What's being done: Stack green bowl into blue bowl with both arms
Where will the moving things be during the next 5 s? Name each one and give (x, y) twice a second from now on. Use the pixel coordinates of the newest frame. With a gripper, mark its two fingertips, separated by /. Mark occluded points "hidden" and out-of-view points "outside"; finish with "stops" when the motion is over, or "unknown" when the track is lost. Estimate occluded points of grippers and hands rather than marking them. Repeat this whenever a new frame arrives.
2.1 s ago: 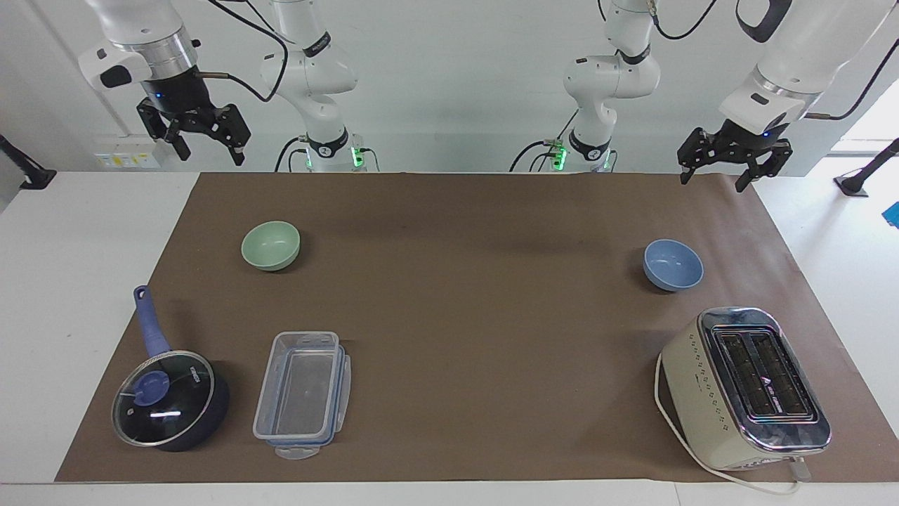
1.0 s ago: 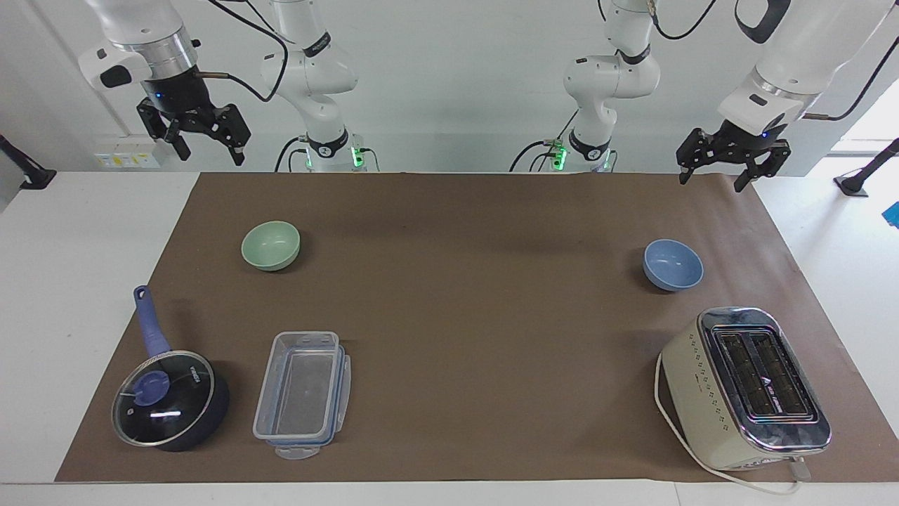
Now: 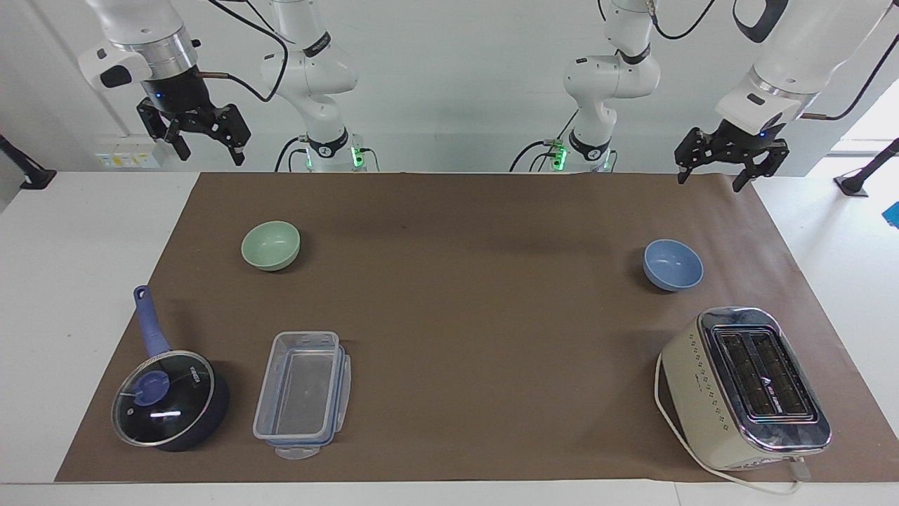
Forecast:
robot's left gripper: (685, 180)/(736, 187) (685, 180)/(736, 187) (685, 180)/(736, 187) (685, 180)/(736, 187) (684, 180)/(735, 187) (689, 181)/(739, 189) (712, 204)/(758, 212) (704, 236)/(745, 244) (694, 267)/(730, 273) (681, 268)/(707, 273) (695, 268)/(697, 268)

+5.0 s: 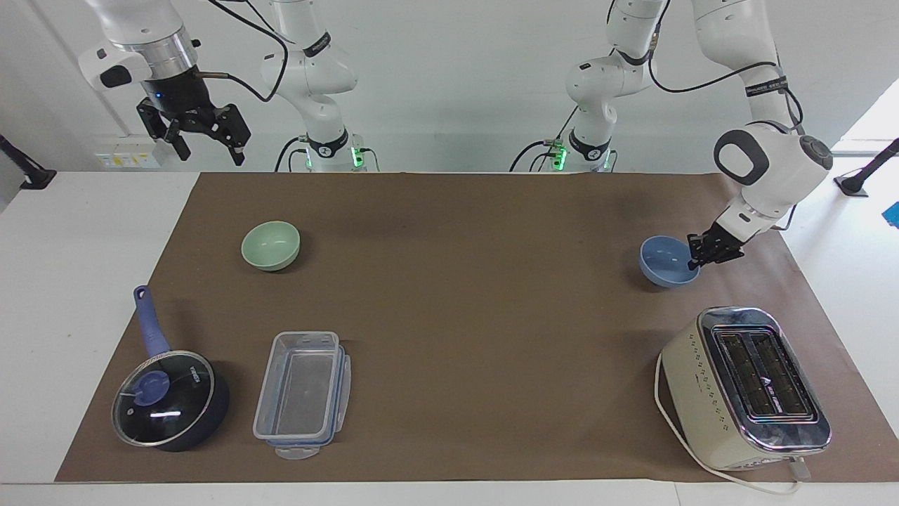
blue bowl: (670, 261) (647, 245) (559, 239) (485, 245) (462, 241) stops
robot's left gripper: (695, 268)/(696, 269) (680, 251)/(682, 252) (587, 250)/(588, 250) (501, 254)/(503, 254) (486, 248)/(487, 249) (482, 250)/(505, 253) (511, 247)/(549, 252) (586, 227)/(630, 232) (652, 200)/(700, 206) (669, 188)/(720, 195) (669, 189)/(720, 195)

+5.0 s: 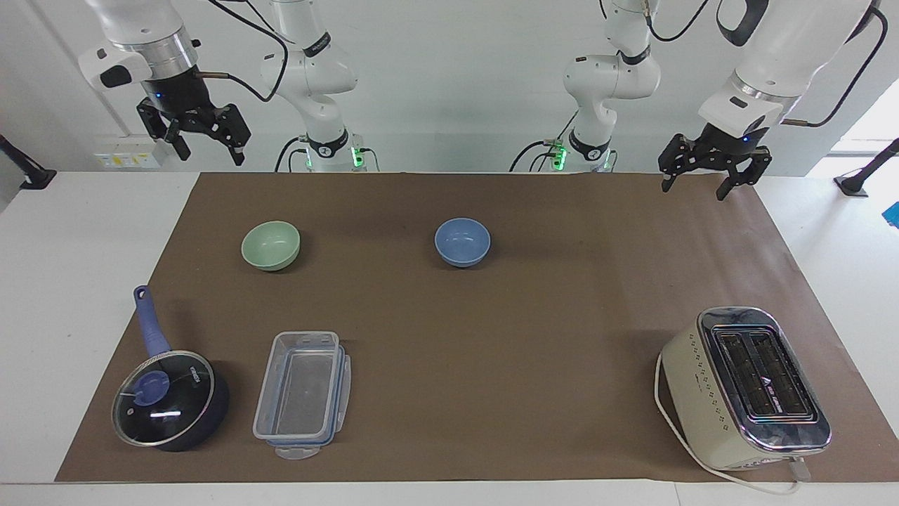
green bowl: (270, 246) (270, 246) (270, 246) (270, 246) (270, 246) (270, 246) (270, 246) (270, 247) (277, 245) (315, 231) (399, 225)
robot's right gripper: (188, 157)/(238, 162) (188, 157)/(238, 162) (188, 157)/(238, 162) (188, 157)/(238, 162) (202, 183)/(250, 185) (224, 234)/(265, 234) (228, 251)/(265, 250) (240, 253)/(261, 250) (240, 251)/(242, 250) (285, 242)/(288, 242) (369, 230)/(371, 230)

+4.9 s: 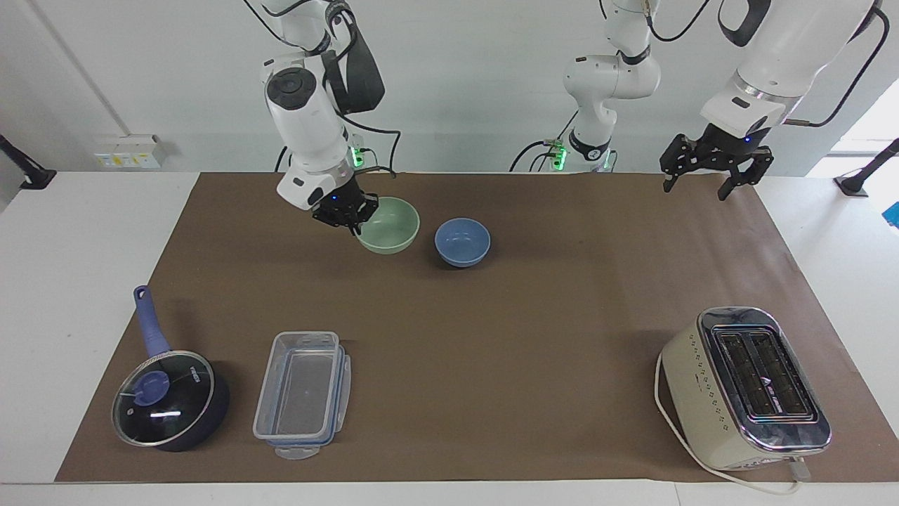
green bowl: (386, 225) (444, 225) (460, 227) (463, 228) (467, 230) (465, 232) stops
robot's right gripper: (356, 232)/(358, 232) (417, 235)/(419, 235) (433, 231)/(435, 231) (436, 235)/(438, 235) (441, 238)/(443, 238) (439, 239)/(441, 238) (437, 241)/(441, 240) (426, 240)/(459, 234) (369, 240)/(409, 237) (286, 217)/(329, 219) (206, 185)/(253, 189)

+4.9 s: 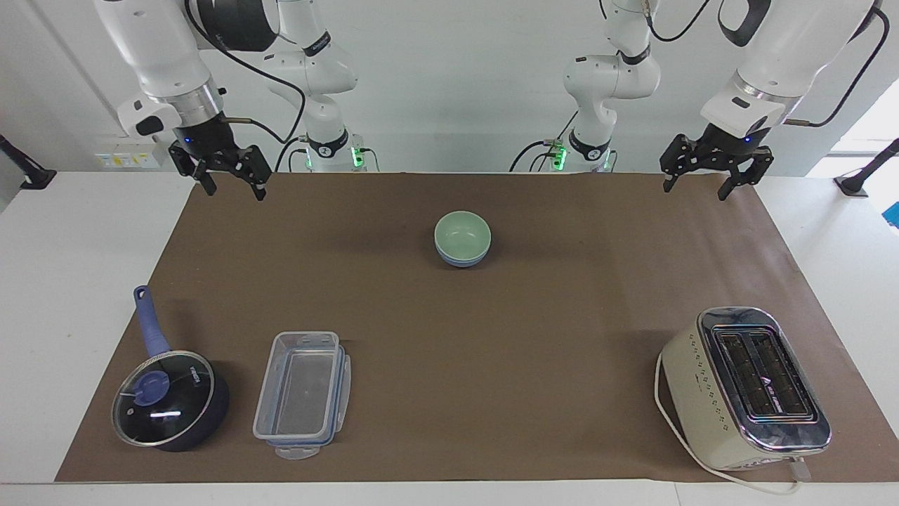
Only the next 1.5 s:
robot's right gripper: (215, 192)/(261, 197) (193, 167)/(242, 171) (193, 161)/(243, 164) (188, 145)/(240, 148)

